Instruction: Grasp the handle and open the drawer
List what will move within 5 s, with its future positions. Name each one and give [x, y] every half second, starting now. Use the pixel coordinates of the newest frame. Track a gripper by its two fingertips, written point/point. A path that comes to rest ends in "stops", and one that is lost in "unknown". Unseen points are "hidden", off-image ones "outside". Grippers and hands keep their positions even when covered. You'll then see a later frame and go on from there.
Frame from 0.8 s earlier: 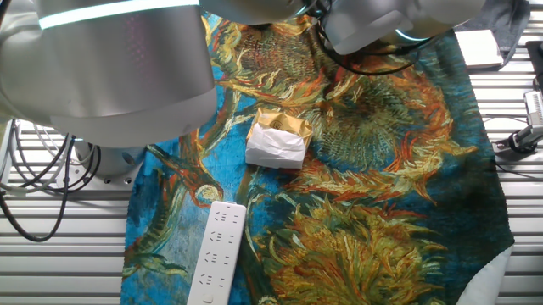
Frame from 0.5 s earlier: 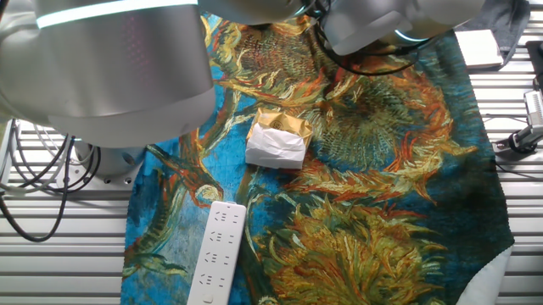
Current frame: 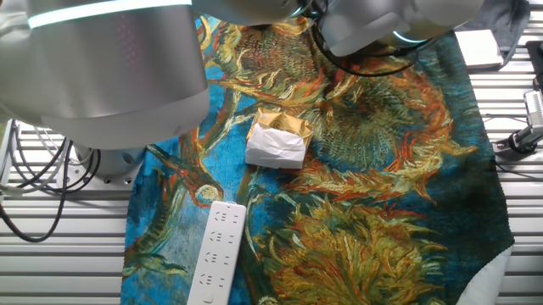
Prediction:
gripper: [358, 46]/[366, 46] [358, 46]/[366, 46] [358, 50]/[367, 50] [360, 55]/[368, 55] [361, 59]/[370, 58] [362, 62]/[370, 61] [362, 65]/[371, 64] [364, 69]/[373, 68] [365, 74]/[374, 73] [366, 77]/[375, 76] [367, 80]/[375, 79]

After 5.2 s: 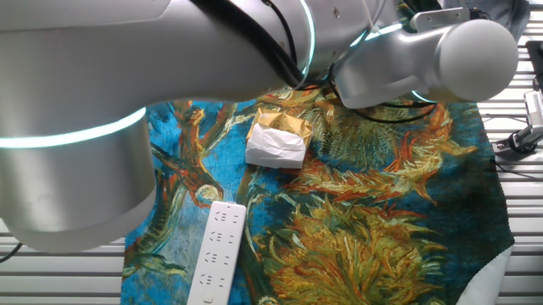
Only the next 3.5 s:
gripper: [367, 81]/[376, 80] [368, 83]/[377, 82] [368, 84]/[377, 83] [364, 84]/[384, 81] [368, 79]/[401, 74] stops

